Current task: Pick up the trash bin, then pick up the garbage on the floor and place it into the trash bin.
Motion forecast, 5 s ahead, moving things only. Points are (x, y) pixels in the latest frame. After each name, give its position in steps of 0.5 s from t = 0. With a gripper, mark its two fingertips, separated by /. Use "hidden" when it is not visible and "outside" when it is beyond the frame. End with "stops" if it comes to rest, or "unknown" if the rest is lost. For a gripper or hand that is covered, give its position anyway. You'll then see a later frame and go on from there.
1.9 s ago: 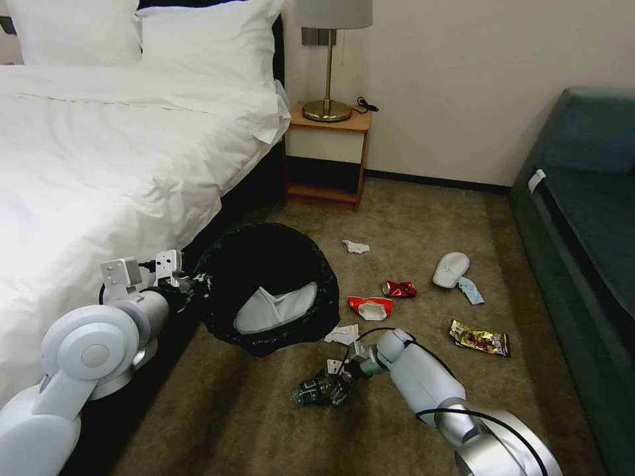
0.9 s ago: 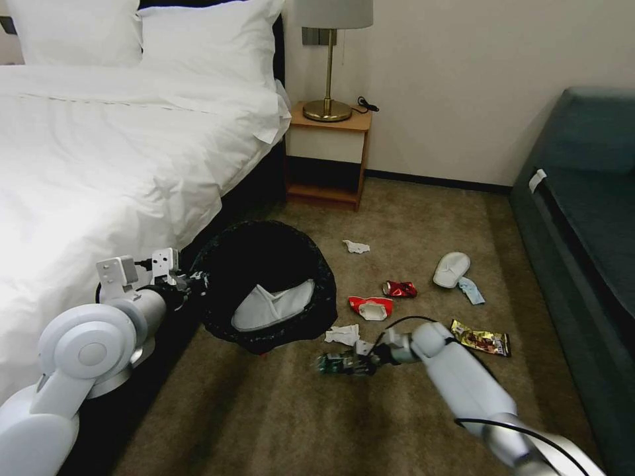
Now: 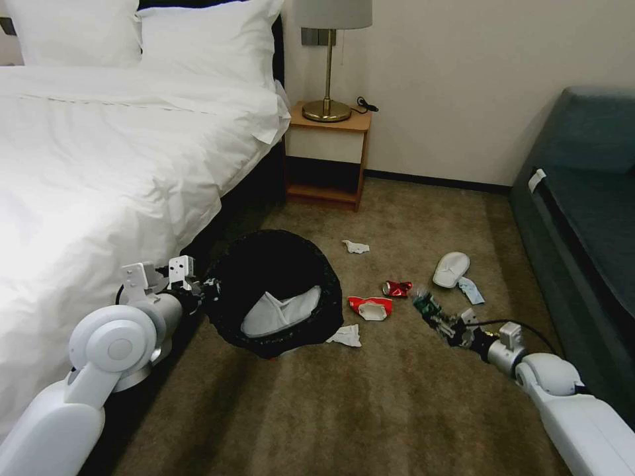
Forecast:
trash bin with black liner: (274, 293) (290, 312) (306, 328) (313, 322) (314, 319) (301, 308) (285, 296) (273, 289) (269, 286) (266, 285) (264, 283)
plastic bottle with green label: (438, 317) (401, 269) (355, 238) (311, 265) (297, 291) (279, 302) (260, 308) (248, 303) (245, 301) stops
crumpled white tissue: (342, 335) hidden hidden hidden hidden hidden (342, 335) (342, 335) (336, 338) (327, 341) (320, 347)
gold snack wrapper: (479, 339) (479, 339) (479, 339) (479, 339) (479, 339) (479, 339) (479, 339) (479, 339) (471, 338) (461, 336) (453, 337)
white slipper: (281, 312) (296, 331) (310, 347) (317, 340) (317, 337) (306, 324) (293, 308) (281, 301) (278, 298) stops
robot's left gripper: (222, 281)/(224, 281) (244, 304)/(245, 303) (259, 310)/(261, 310) (267, 304)/(268, 304) (266, 300)/(267, 300) (260, 297)/(261, 297) (238, 282)/(239, 281) (219, 274)/(221, 274) (223, 275)/(224, 274) (221, 273)/(222, 273) (214, 270)/(215, 270)
robot's right gripper: (432, 313)/(426, 317) (419, 244)/(411, 247) (344, 247)/(338, 250) (304, 273)/(297, 278) (307, 281)/(287, 294) (337, 251)/(305, 268) (428, 232)/(391, 240) (488, 284)/(444, 289) (489, 289)/(445, 293) (485, 292)/(440, 295) (484, 296)/(440, 298)

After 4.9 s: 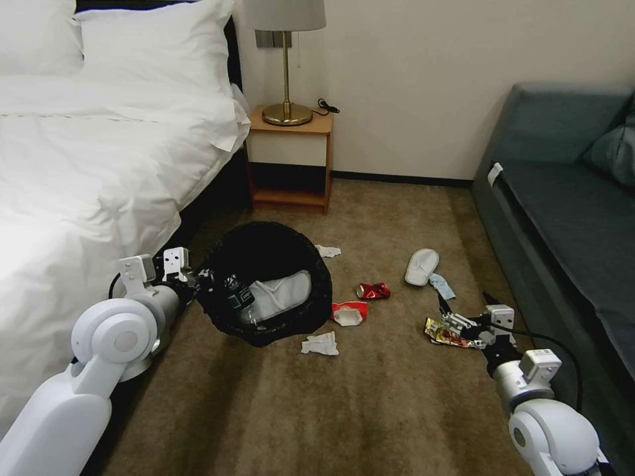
plastic bottle with green label: (241, 299) (241, 298) (236, 296) (231, 291) (234, 292) (237, 293) (244, 295) stops
crumpled white tissue: (320, 344) (320, 357) (321, 365) (321, 365) (321, 365) (321, 365) (321, 365) (321, 365) (322, 364) (324, 362) (342, 345)
gold snack wrapper: (452, 335) (456, 346) (461, 354) (461, 354) hidden (461, 354) stops
white slipper: (275, 296) (275, 294) (270, 291) (266, 287) (268, 288) (272, 289) (279, 290) stops
robot's left gripper: (215, 270)/(216, 270) (214, 269)/(215, 269) (211, 268)/(212, 268) (204, 263)/(205, 263) (206, 264)/(207, 264) (209, 264)/(210, 264) (217, 266)/(218, 266) stops
robot's right gripper: (484, 295)/(440, 297) (484, 298)/(440, 300) (467, 301)/(427, 308) (434, 314)/(406, 328) (388, 320)/(369, 338) (320, 334)/(310, 359) (326, 353)/(315, 378) (332, 355)/(317, 376) (335, 352)/(317, 369) (333, 357)/(323, 367) (327, 363)/(326, 364)

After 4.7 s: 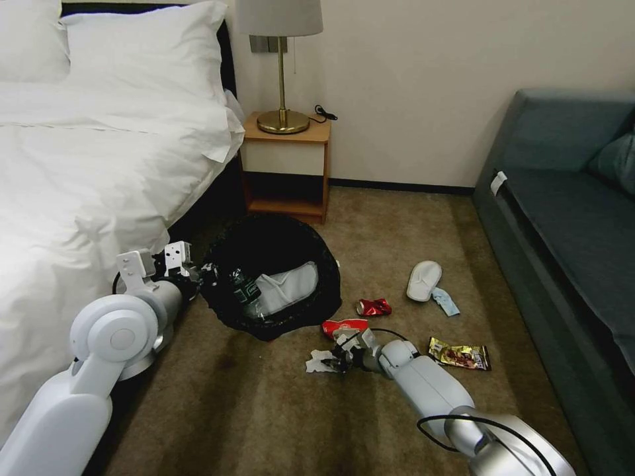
trash bin with black liner: (271, 277) (269, 280) (266, 284) (270, 296) (292, 310) (305, 311) (305, 307) (298, 302) (287, 297) (280, 294) (273, 291)
plastic bottle with green label: (247, 294) (244, 297) (242, 300) (246, 310) (267, 322) (278, 322) (278, 318) (272, 313) (261, 309) (253, 306) (247, 303)
crumpled white tissue: (324, 362) (353, 334) (382, 306) (393, 249) (330, 233) (293, 268) (292, 306) (290, 318) (280, 315) (272, 313) (266, 310)
gold snack wrapper: (461, 354) (461, 354) (461, 354) (461, 354) (461, 354) (461, 354) (461, 354) (461, 354) (461, 354) (458, 355) (445, 355)
white slipper: (282, 289) (278, 292) (275, 295) (279, 307) (300, 322) (311, 323) (311, 319) (306, 314) (296, 309) (289, 306) (284, 303)
robot's left gripper: (219, 265)/(220, 265) (220, 266)/(221, 266) (212, 270)/(214, 269) (217, 282)/(218, 282) (243, 296)/(244, 295) (258, 294)/(259, 294) (256, 290)/(257, 290) (253, 287)/(254, 287) (239, 285)/(240, 285) (231, 279)/(232, 279) (228, 278)/(230, 278)
robot's right gripper: (332, 361)/(326, 368) (327, 357)/(327, 357) (355, 318)/(355, 318) (406, 255)/(406, 255) (348, 211)/(348, 211) (298, 271)/(298, 271) (299, 268)/(287, 285) (333, 228)/(302, 252) (432, 240)/(394, 247) (476, 270)/(434, 272) (475, 270)/(433, 272)

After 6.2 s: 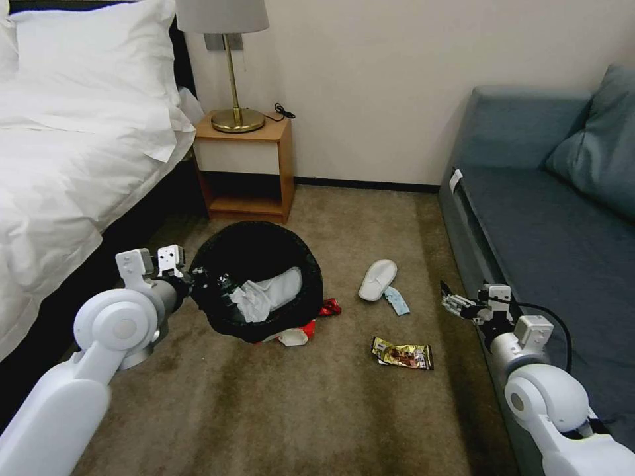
trash bin with black liner: (256, 282) (251, 281) (247, 281) (243, 278) (244, 276) (248, 278) (253, 281) (260, 283) stops
plastic bottle with green label: (230, 295) (226, 294) (221, 293) (216, 290) (217, 289) (222, 291) (227, 294) (234, 296) stops
crumpled white tissue: (250, 301) (246, 301) (242, 301) (238, 298) (238, 297) (242, 299) (248, 300) (255, 303) stops
gold snack wrapper: (403, 355) (403, 355) (403, 355) (405, 362) (406, 369) stops
white slipper: (269, 293) (265, 292) (261, 291) (258, 288) (258, 286) (262, 288) (267, 291) (273, 294) stops
robot's left gripper: (208, 271)/(209, 270) (195, 268)/(196, 268) (194, 268)/(196, 268) (191, 265)/(193, 265) (190, 266)/(192, 265) (198, 266)/(199, 266) (203, 269)/(204, 269) (209, 273)/(211, 272) stops
robot's right gripper: (484, 284)/(442, 283) (485, 290)/(442, 289) (481, 292)/(439, 292) (473, 294)/(431, 294) (460, 294)/(421, 297) (445, 301)/(414, 318) (452, 327)/(429, 349) (408, 330)/(391, 352) (389, 340)/(375, 363) (396, 356)/(385, 380) (401, 363)/(390, 387)

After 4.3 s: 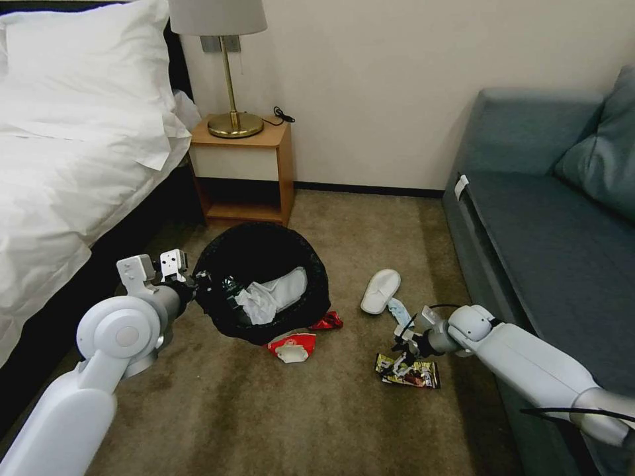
gold snack wrapper: (407, 372) (406, 370) (406, 368) (405, 367) (405, 368) (405, 369) (402, 365) (389, 339) (396, 310) (401, 278) (395, 244)
robot's right gripper: (395, 351)/(383, 374) (398, 362)/(388, 386) (405, 364)/(394, 388) (408, 361)/(397, 384) (408, 366)/(399, 383) (404, 372)/(401, 376) (399, 371)/(399, 371) (383, 342)/(383, 342) (390, 314)/(390, 314) (396, 281)/(395, 281) (392, 243)/(392, 243)

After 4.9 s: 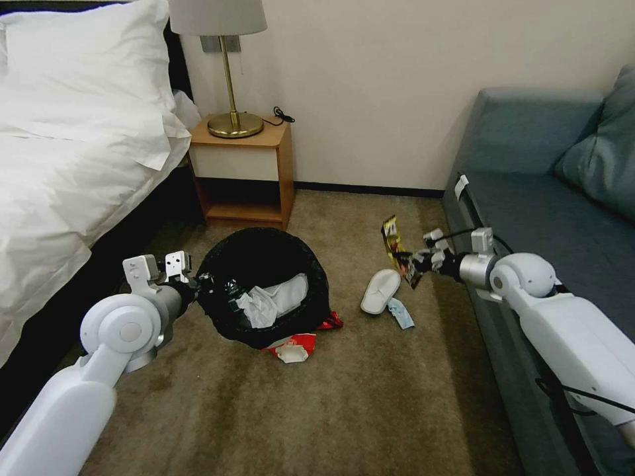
trash bin with black liner: (263, 288) (272, 293) (281, 297) (284, 298) (285, 297) (285, 296) (285, 296) (286, 297) (286, 297) (284, 296) (281, 294)
plastic bottle with green label: (238, 301) (247, 306) (256, 310) (260, 311) (260, 310) (259, 309) stops
crumpled white tissue: (257, 307) (266, 312) (274, 316) stops
gold snack wrapper: (400, 253) (374, 210) (334, 185) (279, 198) (265, 235) (274, 264) (282, 281) (282, 290) (280, 296) stops
white slipper: (275, 298) (283, 303) (291, 308) (294, 309) (295, 308) stops
robot's left gripper: (215, 276)/(216, 276) (224, 280)/(225, 280) (234, 284)/(235, 284) (236, 285)/(237, 285) (237, 284)/(238, 284) stops
robot's right gripper: (394, 251)/(394, 251) (372, 208)/(372, 208) (333, 189)/(333, 190) (277, 201)/(276, 201) (262, 243)/(262, 243) (272, 274)/(272, 275) (284, 293)/(284, 293) (285, 292)/(281, 297) (299, 273)/(280, 291) (322, 234)/(293, 253) (354, 214)/(320, 225)

